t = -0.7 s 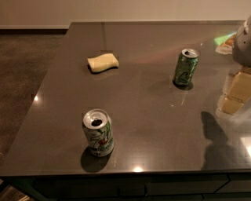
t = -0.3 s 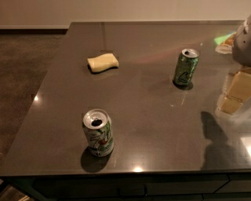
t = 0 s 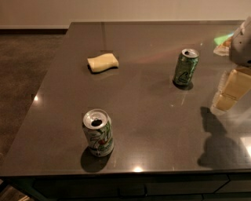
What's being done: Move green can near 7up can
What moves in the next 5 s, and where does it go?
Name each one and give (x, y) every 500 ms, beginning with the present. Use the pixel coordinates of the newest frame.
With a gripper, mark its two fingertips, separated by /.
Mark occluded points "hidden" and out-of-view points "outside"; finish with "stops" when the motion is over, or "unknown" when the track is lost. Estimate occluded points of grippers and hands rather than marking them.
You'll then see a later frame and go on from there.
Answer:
green can: (186, 68) (186, 68) (186, 68) (186, 68) (186, 68) (186, 68) (186, 68) (186, 68) (185, 67) (182, 67) (176, 70)
robot gripper: (215, 111)/(215, 52) (206, 106)/(213, 54) (200, 100)/(214, 55) (195, 95)/(214, 56) (187, 92)/(211, 60) (182, 87)/(208, 61) (179, 81)/(202, 60) (177, 73)/(195, 59) (176, 69)/(191, 57) (173, 69)/(188, 56) (167, 74)/(183, 57)

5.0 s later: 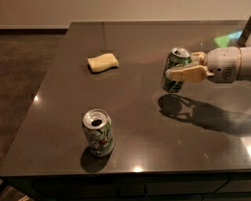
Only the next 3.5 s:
green can: (176, 70) (167, 81) (159, 91) (150, 103) (141, 114) (135, 122) (131, 127) (129, 130)
robot gripper: (167, 74)/(183, 57) (159, 87)/(172, 66) (150, 100)/(162, 74) (141, 115)/(151, 85) (133, 127)/(141, 95) (127, 137)/(133, 103) (124, 141)/(129, 108) (123, 144)/(127, 111)

